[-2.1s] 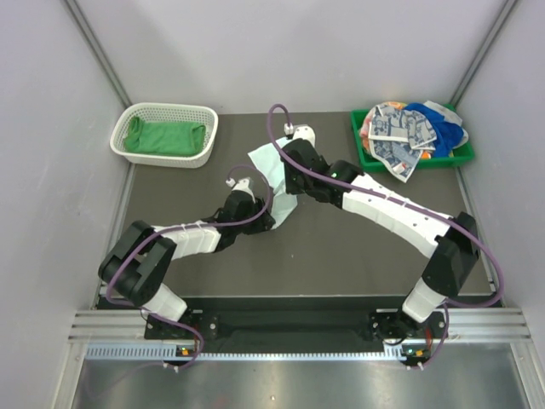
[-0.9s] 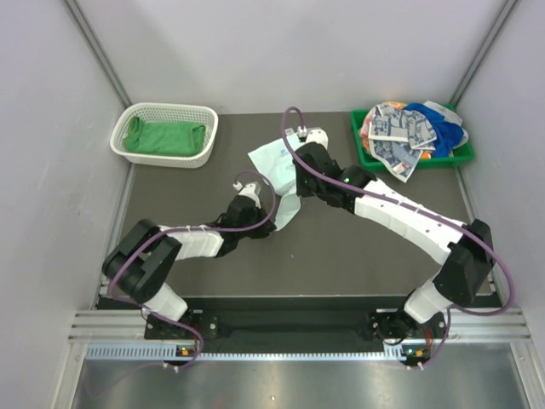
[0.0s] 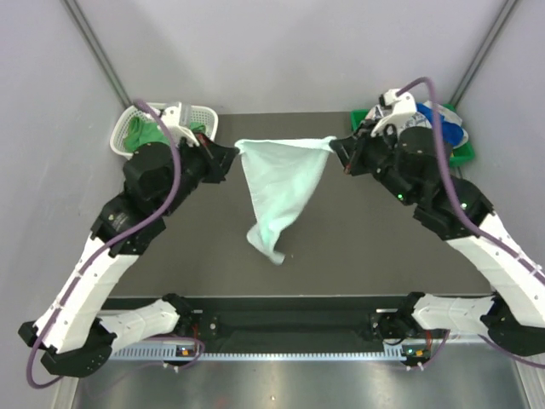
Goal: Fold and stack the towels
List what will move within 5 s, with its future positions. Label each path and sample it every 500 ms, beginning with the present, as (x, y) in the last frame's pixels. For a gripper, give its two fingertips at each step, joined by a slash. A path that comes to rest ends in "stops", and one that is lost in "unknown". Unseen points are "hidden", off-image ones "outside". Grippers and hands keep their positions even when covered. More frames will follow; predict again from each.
mint green towel: (282, 184) (293, 183) (292, 176) (302, 177) (341, 202) (321, 200) (322, 201) stops
robot's left gripper: (237, 149)/(237, 149) (234, 134)/(234, 134) (247, 128)/(247, 128) (225, 125)/(225, 125) (256, 117)/(256, 117) (274, 159)/(282, 160) (271, 156)/(283, 156) (290, 161)/(296, 165) (301, 170)/(305, 176) (304, 177)/(307, 180) (306, 186)/(308, 189)
robot's right gripper: (333, 141)/(333, 141) (326, 126)/(326, 126) (322, 134)/(322, 134) (339, 134)/(339, 134) (320, 123)/(320, 123) (317, 129)/(317, 129) (319, 132)/(319, 132) (321, 136)/(321, 136) stops

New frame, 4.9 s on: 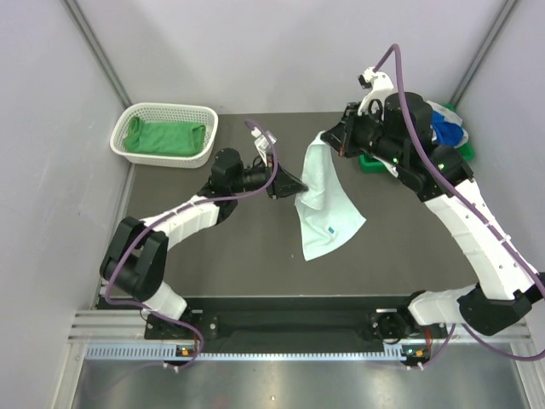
mint green towel: (326, 203) (326, 203) (325, 201) (322, 190) (316, 187) (309, 190) (299, 189) (299, 198) (299, 203) (299, 208) (300, 210)
robot's left gripper: (306, 185)/(308, 187) (309, 192)/(311, 195) (310, 197)/(310, 197) (289, 166)/(289, 166) (269, 151)/(269, 151) (265, 109)/(265, 109) (269, 124)/(269, 124) (267, 159)/(267, 159) (271, 177)/(271, 177) (266, 197)/(266, 197) (268, 207)/(268, 207)
robot's right gripper: (323, 135)/(323, 135) (323, 135)/(323, 135) (324, 134)/(324, 134) (344, 132)/(344, 132) (370, 142)/(370, 142) (343, 116)/(343, 116) (314, 128)/(314, 128) (320, 143)/(320, 143) (329, 184)/(329, 184) (332, 200)/(332, 200) (335, 209)/(335, 209)

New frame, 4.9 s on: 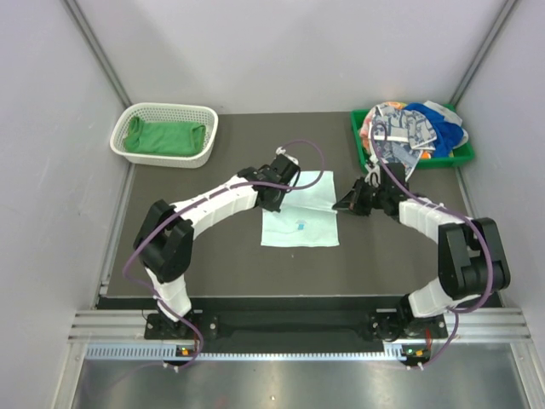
robot's left gripper: (268, 205)/(268, 205) (268, 213)/(268, 213) (266, 219)/(266, 219) (265, 227)/(265, 227) (256, 226)/(265, 231) (264, 189)/(272, 190) (270, 192)/(277, 191) (265, 188)/(272, 187) (259, 177)/(268, 176) (262, 180)/(272, 180) (263, 179)/(272, 178)
robot's right gripper: (335, 207)/(335, 207) (336, 217)/(336, 217) (335, 220)/(335, 220) (335, 228)/(335, 228) (334, 231)/(341, 234) (336, 193)/(342, 195) (311, 182)/(317, 183) (319, 181)/(325, 182) (327, 178)/(333, 179) (332, 174)/(339, 174) (332, 175)/(340, 175)

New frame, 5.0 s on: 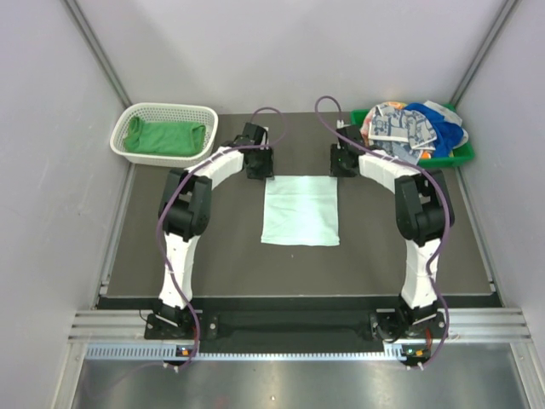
robot's left gripper: (263, 179)/(272, 178) (267, 176)/(273, 175) (269, 175)/(269, 175) (263, 177)/(263, 177) (257, 178)/(267, 176) (260, 185)/(268, 183) (261, 185)/(267, 184) (261, 182)/(266, 181) (266, 179)/(266, 179) (264, 173)/(264, 173) (262, 170)/(262, 170)
robot's right gripper: (332, 175)/(339, 175) (332, 178)/(337, 178) (332, 179)/(334, 179) (330, 178)/(331, 178) (328, 178)/(329, 178) (328, 177)/(329, 177) (328, 176)/(328, 176) (328, 174)/(328, 174) (328, 174)/(328, 174) (328, 168)/(328, 168) (332, 172)/(332, 172)

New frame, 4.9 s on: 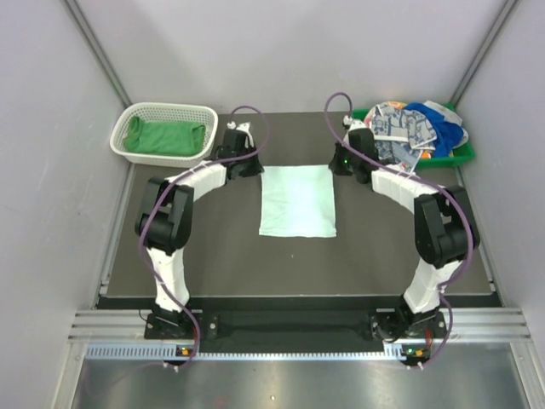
mint green towel: (297, 201) (297, 206) (297, 212) (297, 216) stops
robot's left gripper: (262, 170)/(262, 170) (259, 183)/(259, 183) (257, 202)/(257, 202) (259, 214)/(259, 214) (252, 216)/(260, 216) (252, 216)/(261, 215) (255, 225)/(262, 225) (258, 225)/(258, 225) (259, 221)/(259, 221) (259, 221)/(259, 221) (254, 237)/(258, 237)
robot's right gripper: (331, 166)/(331, 166) (334, 178)/(334, 178) (335, 204)/(335, 204) (335, 210)/(335, 210) (335, 214)/(341, 215) (329, 219)/(338, 219) (331, 223)/(338, 223) (333, 224)/(333, 224) (334, 218)/(334, 218) (336, 217)/(336, 217) (335, 229)/(343, 229)

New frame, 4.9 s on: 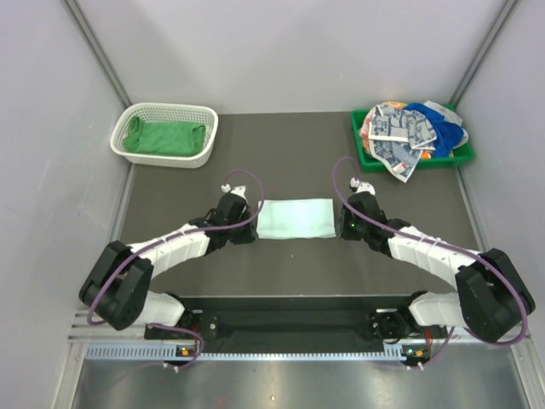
mint green towel: (295, 219) (295, 219) (295, 219) (295, 219) (296, 219) (291, 213) (270, 189) (241, 156) (220, 136) (199, 127) (181, 126)
robot's left gripper: (256, 236)/(257, 236) (256, 216)/(261, 216) (262, 227)/(266, 226) (251, 221)/(263, 219) (261, 219)/(272, 217) (269, 217)/(269, 217) (245, 173)/(245, 173) (212, 143)/(212, 143) (193, 123)/(193, 123) (173, 118)/(173, 118) (158, 116)/(158, 116)
robot's right gripper: (337, 229)/(341, 229) (327, 214)/(333, 214) (321, 229)/(326, 229) (321, 228)/(326, 228) (321, 228)/(326, 228) (321, 227)/(328, 227) (315, 188)/(324, 187) (310, 191)/(319, 190) (308, 196)/(316, 195) stops

